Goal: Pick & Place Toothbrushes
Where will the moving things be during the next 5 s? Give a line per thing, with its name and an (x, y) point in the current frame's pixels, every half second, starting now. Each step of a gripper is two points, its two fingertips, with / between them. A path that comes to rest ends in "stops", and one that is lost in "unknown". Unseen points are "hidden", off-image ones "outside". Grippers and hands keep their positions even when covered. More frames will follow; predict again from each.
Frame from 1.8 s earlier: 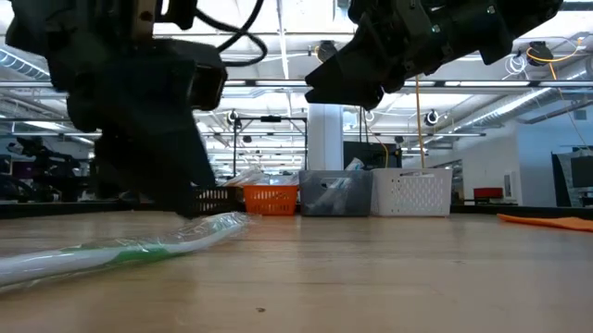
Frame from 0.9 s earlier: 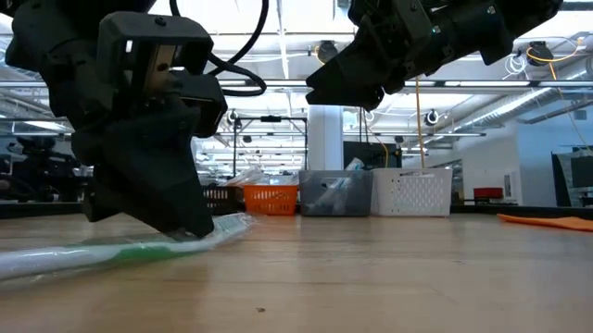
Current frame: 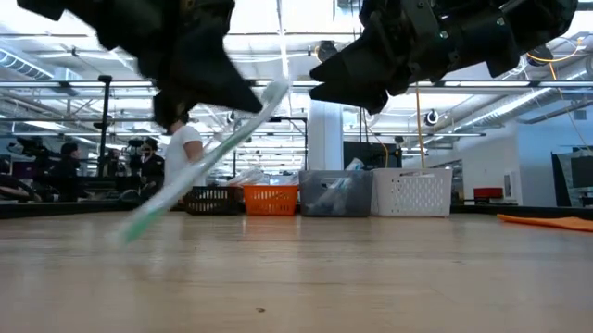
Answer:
wrapped green and white toothbrush: (206, 162) (271, 82) (270, 46) (287, 69) (311, 81) (316, 71) (328, 67) (353, 62) (384, 63) (400, 104) (403, 152)
robot's left gripper: (258, 112)/(258, 112) (312, 42)/(312, 42) (316, 44)/(316, 44) (316, 46)/(316, 46) (318, 39)/(318, 39) (319, 25)/(319, 25) (318, 29)/(320, 24) (275, 29)/(282, 13) (229, 71)/(233, 61) stops
robot's right gripper: (313, 77)/(313, 95) (309, 59)/(309, 81) (307, 47)/(306, 70) (311, 69)/(311, 90) (306, 58)/(307, 80) (305, 64)/(306, 67) (307, 71)/(308, 74) (344, 59)/(344, 62) (374, 70)/(376, 72) (394, 112)/(396, 112) (397, 153)/(399, 153)

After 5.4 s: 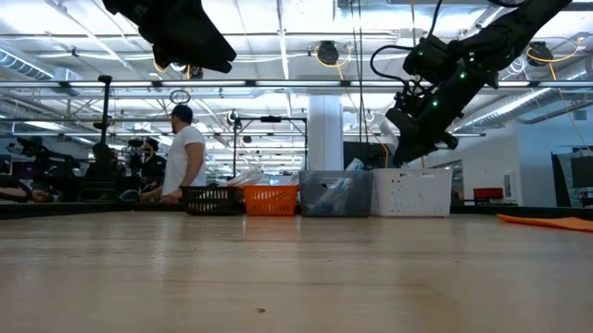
wrapped green and white toothbrush: (401, 161) (404, 163) (412, 166) (405, 176) hidden hidden hidden hidden hidden hidden hidden
robot's left gripper: (232, 69)/(235, 58) (232, 69)/(235, 58) (232, 69)/(235, 58) (232, 69)/(235, 58) (232, 69)/(235, 58) (232, 68)/(234, 60) (215, 57)/(217, 50) (208, 64)/(210, 60) (184, 79)/(184, 72) (172, 99)/(171, 93) (164, 116)/(161, 108)
robot's right gripper: (397, 161)/(398, 161) (400, 164)/(402, 164) (409, 167)/(411, 167) (406, 167)/(413, 168) (403, 166)/(414, 167) (386, 145)/(394, 150) (377, 103)/(382, 110) (392, 97)/(394, 105) (419, 99)/(420, 108) (430, 117)/(431, 125) (432, 125)/(432, 133)

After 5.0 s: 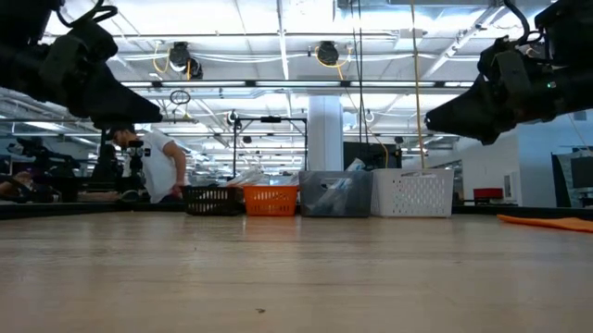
robot's left gripper: (164, 116)/(161, 108) (157, 124)/(153, 117) (151, 141)/(148, 135) stops
robot's right gripper: (432, 125)/(432, 133) (432, 126)/(433, 134) (432, 125)/(432, 133) (433, 107)/(433, 117) (447, 52)/(444, 68) (468, 21)/(462, 41) (451, 95)/(452, 105) (467, 98)/(457, 102) (465, 85)/(455, 91) stops

